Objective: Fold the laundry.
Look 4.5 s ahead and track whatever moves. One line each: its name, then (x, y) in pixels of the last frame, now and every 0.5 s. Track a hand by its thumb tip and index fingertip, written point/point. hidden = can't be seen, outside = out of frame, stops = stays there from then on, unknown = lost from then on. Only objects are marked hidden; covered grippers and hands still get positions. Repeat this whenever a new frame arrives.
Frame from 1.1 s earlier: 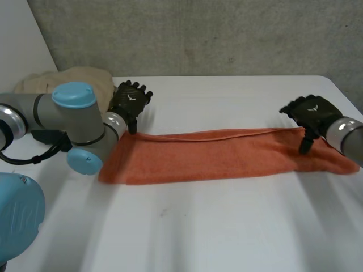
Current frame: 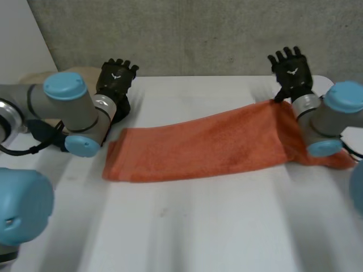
orange towel: (229, 146) (225, 150) (229, 152) (228, 154) (227, 155) (227, 156) (227, 156) (227, 156) (227, 157) (236, 160)
left robot hand: (126, 107)/(136, 67) (124, 121)/(138, 72) (129, 143)/(146, 95) (139, 138)/(157, 87) (148, 134)/(168, 78) (183, 156)/(208, 114) (167, 171)/(188, 140) (165, 177)/(184, 147) (171, 184)/(187, 160) (152, 172)/(170, 128)
right robot hand: (277, 101)/(270, 57) (325, 149)/(311, 109) (348, 163)/(344, 151) (307, 156)/(295, 127) (265, 150)/(247, 104) (278, 177)/(261, 129) (288, 190)/(272, 143) (290, 192)/(275, 146) (289, 193)/(274, 147) (303, 172)/(296, 153)

